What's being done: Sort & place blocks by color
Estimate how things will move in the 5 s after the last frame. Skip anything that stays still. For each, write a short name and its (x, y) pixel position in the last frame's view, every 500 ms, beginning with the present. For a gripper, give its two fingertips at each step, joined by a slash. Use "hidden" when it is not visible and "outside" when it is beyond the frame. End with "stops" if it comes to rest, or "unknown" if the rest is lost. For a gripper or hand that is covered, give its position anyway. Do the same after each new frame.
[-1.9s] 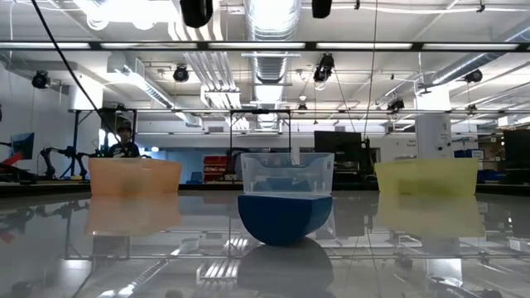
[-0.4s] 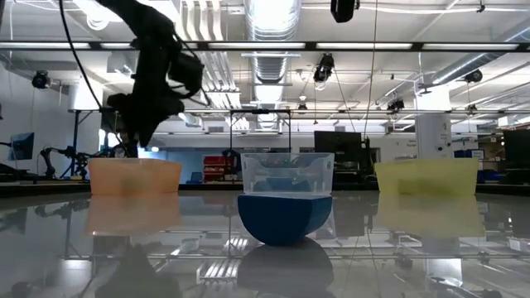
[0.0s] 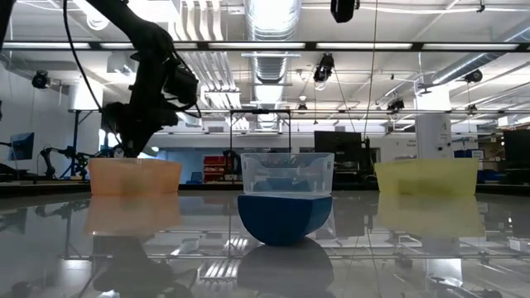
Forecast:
blue half-round block: (284, 219) (284, 219) (284, 219) (284, 219) (284, 219) (284, 219) (286, 218) (295, 218) (305, 217) (305, 181) (301, 139)
robot's left gripper: (127, 151)/(135, 152) (128, 151)/(136, 153) (135, 142)/(144, 142) (177, 88)/(185, 82) (197, 50)/(203, 41) (201, 25)/(206, 12) (197, 9)/outside (198, 12)/outside (198, 13)/outside (198, 14)/outside (203, 10)/outside
robot's right gripper: outside outside outside outside outside (333, 23)/(340, 66) (269, 90)/(286, 133) (243, 138)/(265, 162) (258, 169)/(284, 192) (277, 169)/(291, 184) (276, 84)/(285, 99)

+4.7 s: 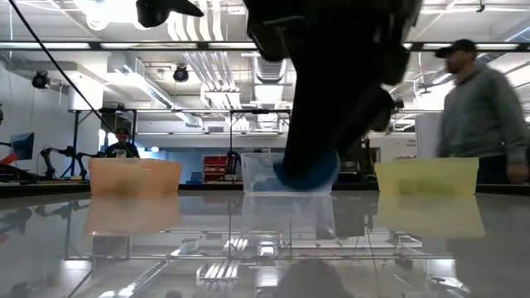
blue half-round block: (306, 166) (297, 120) (289, 74) (286, 82) (284, 104) (283, 127) (286, 154) (291, 172) (298, 184) stops
robot's left gripper: (199, 14)/(202, 0) outside outside outside outside outside outside outside outside outside outside
robot's right gripper: (284, 143)/(295, 157) (275, 68)/(282, 81) (277, 57)/(283, 67) (283, 79)/(289, 88) (274, 92)/(280, 100) (280, 132)/(287, 137) (281, 155)/(289, 159) (285, 166)/(292, 169) (282, 165)/(293, 169) (274, 118)/(283, 125) (258, 37)/(261, 51)

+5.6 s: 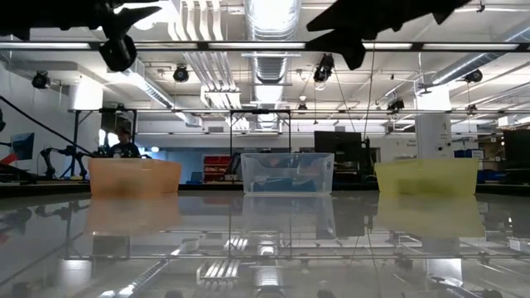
robot's left gripper: (159, 5)/outside (146, 26)/(145, 21) (134, 24)/(132, 21) (130, 31)/(128, 28) (131, 36)/(129, 33) (132, 38)/(129, 34) stops
robot's right gripper: (304, 25)/(304, 42) (342, 30)/(339, 46) (365, 22)/(360, 36) (384, 34)/(380, 47) (401, 38)/(396, 51) (407, 54)/(403, 67) (408, 60)/(404, 72) (404, 79)/(402, 91) stops

